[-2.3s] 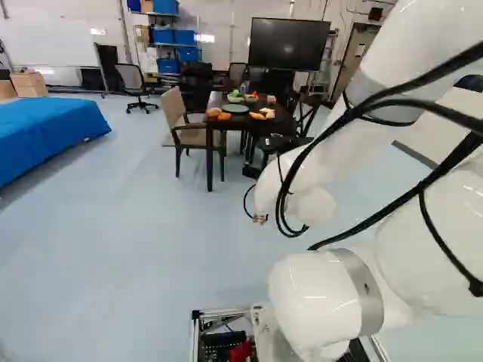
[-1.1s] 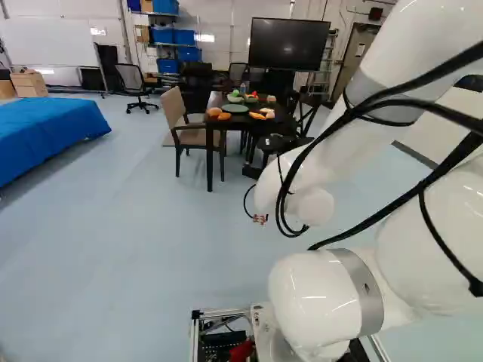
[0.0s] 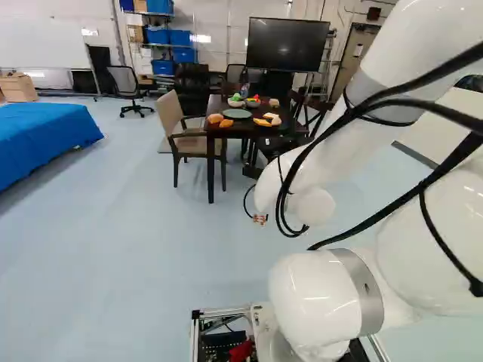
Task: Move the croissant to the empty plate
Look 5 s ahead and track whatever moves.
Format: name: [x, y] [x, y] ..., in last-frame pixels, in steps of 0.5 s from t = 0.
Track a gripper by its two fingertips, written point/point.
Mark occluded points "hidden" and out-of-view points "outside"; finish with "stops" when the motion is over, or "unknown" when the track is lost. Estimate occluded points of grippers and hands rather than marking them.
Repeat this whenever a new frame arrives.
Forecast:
golden croissant: [226, 123] [228, 132] [230, 142] [231, 154] [238, 164] [244, 173] stops

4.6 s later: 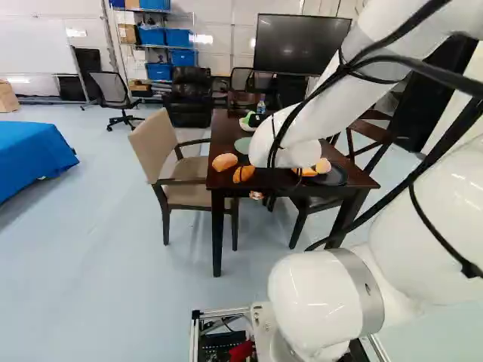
robot's right gripper: [244, 161]/[275, 160] [245, 163]/[276, 162] [246, 165]/[278, 164] [247, 166]/[279, 165] [247, 166]/[280, 166] [246, 160]/[280, 162] [246, 146]/[279, 151] [247, 148]/[280, 159] [249, 151]/[282, 166] [248, 152]/[280, 165] [241, 152]/[272, 163]

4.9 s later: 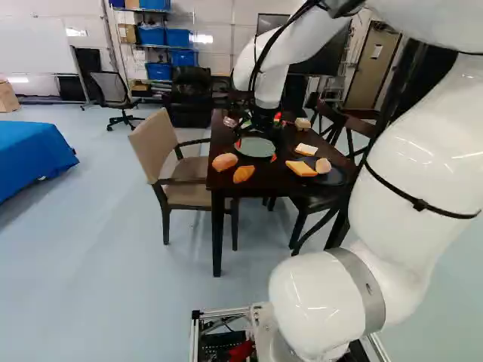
golden croissant: [244, 173] [244, 173] [244, 173] [244, 173] [244, 173] [244, 173] [245, 174] [246, 174] [248, 174] [248, 172] [251, 164]
robot's right gripper: [242, 150]/[273, 162] [240, 159]/[271, 169] [238, 164]/[268, 173] [238, 169]/[267, 178] [237, 169]/[266, 177] [238, 169]/[266, 177] [240, 171]/[262, 178] [244, 174]/[258, 178] [244, 174]/[258, 178] [245, 171]/[257, 175] [246, 161]/[259, 165]

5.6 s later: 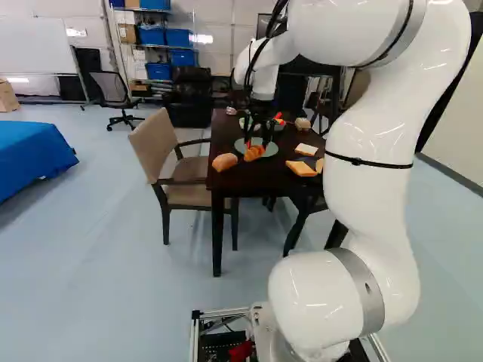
golden croissant: [254, 152] [254, 147] [258, 142] [258, 142] [259, 142] [259, 145] [260, 149] stops
robot's right gripper: [251, 151]/[263, 155] [250, 145]/[262, 150] [255, 140]/[266, 145] [259, 135]/[269, 139] [257, 138]/[267, 142] [256, 143]/[266, 147] [253, 142]/[269, 149] [251, 136]/[273, 144] [252, 133]/[276, 142] [254, 130]/[279, 139] [255, 126]/[281, 136]

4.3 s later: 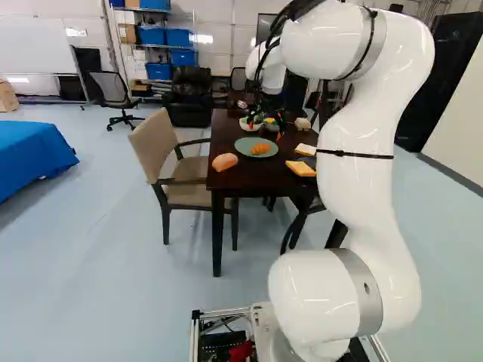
golden croissant: [260, 149] [260, 149] [260, 148] [260, 143] [259, 134] [258, 129] stops

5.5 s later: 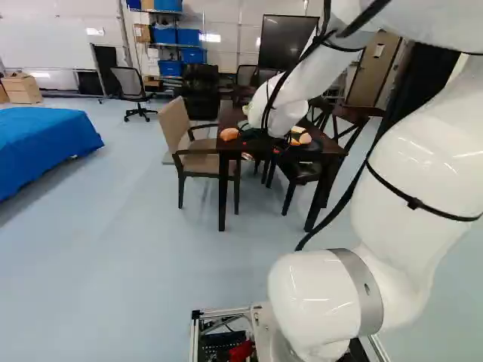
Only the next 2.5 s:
robot's right gripper: [247, 144]/[275, 152] [247, 151]/[276, 157] [247, 158]/[278, 160] [248, 163]/[280, 163] stops

